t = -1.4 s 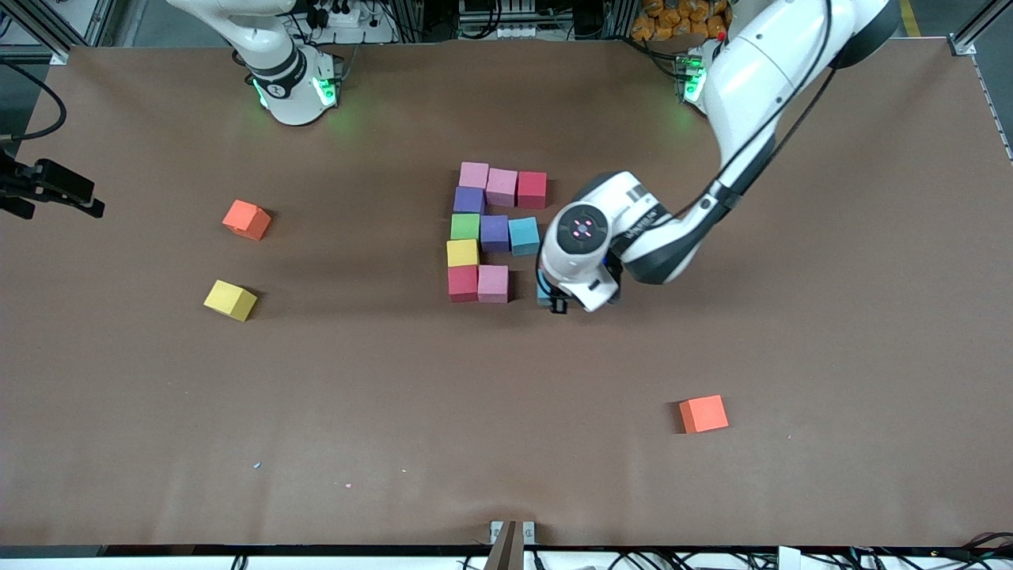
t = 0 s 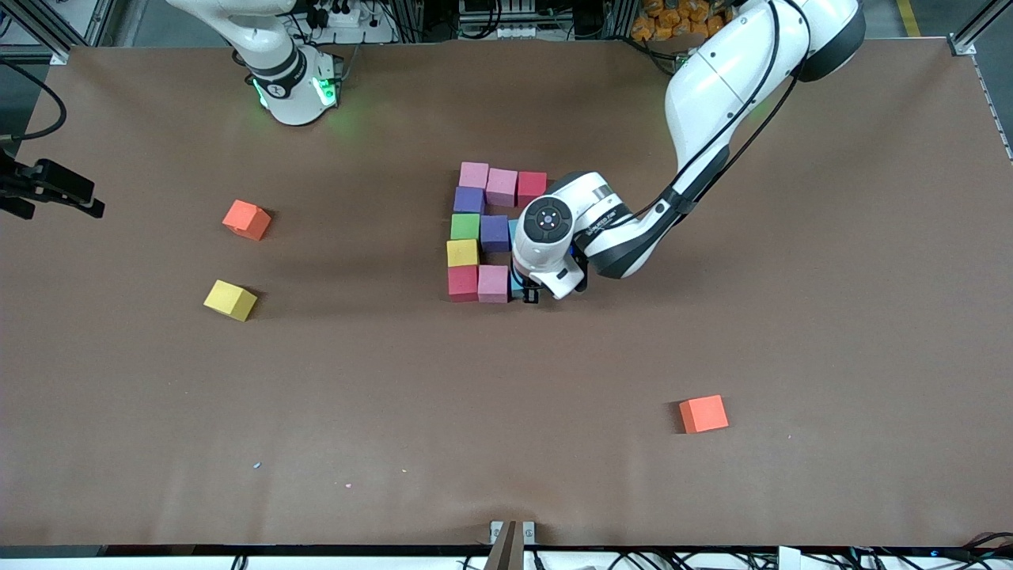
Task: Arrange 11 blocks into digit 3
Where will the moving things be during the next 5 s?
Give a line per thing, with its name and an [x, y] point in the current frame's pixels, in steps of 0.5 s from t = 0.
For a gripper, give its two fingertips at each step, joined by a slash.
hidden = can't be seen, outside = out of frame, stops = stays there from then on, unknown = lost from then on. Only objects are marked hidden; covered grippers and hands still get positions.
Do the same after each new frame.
robot's left gripper: [528, 292]/[528, 269] [528, 296]/[528, 273] [527, 297]/[527, 274] [527, 299]/[527, 277] [526, 302]/[526, 277] [518, 306]/[519, 266] [522, 310]/[524, 268] [563, 328]/[572, 284] [627, 342]/[646, 297] [711, 332]/[741, 291] [786, 319]/[830, 285]

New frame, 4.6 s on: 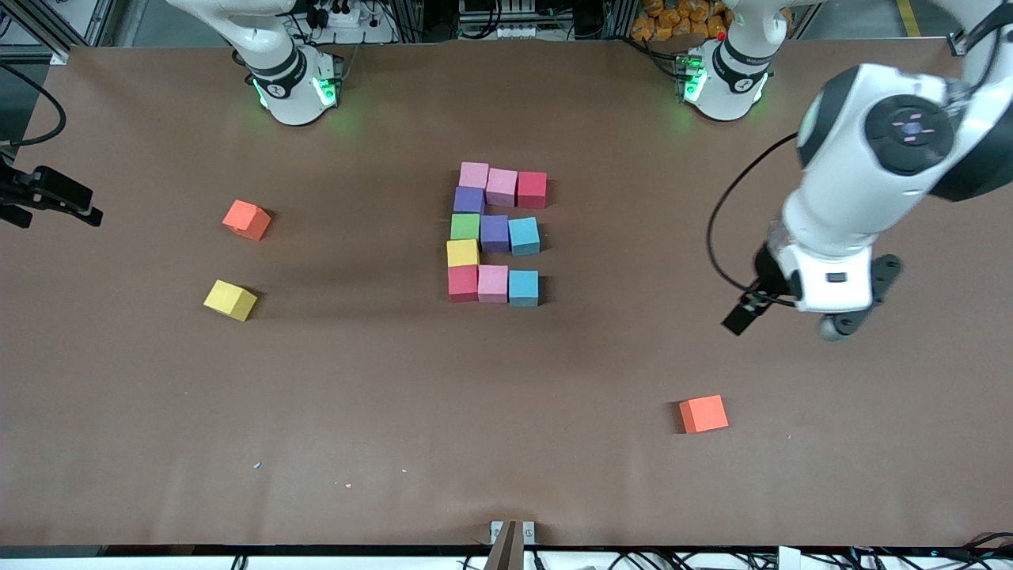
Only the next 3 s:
robot's left gripper: [731, 329]/[765, 288] [804, 313]/[850, 282] [850, 296]/[899, 269] [862, 275]/[919, 253] [861, 241]/[924, 229] [841, 230]/[907, 224] [842, 229]/[907, 223]

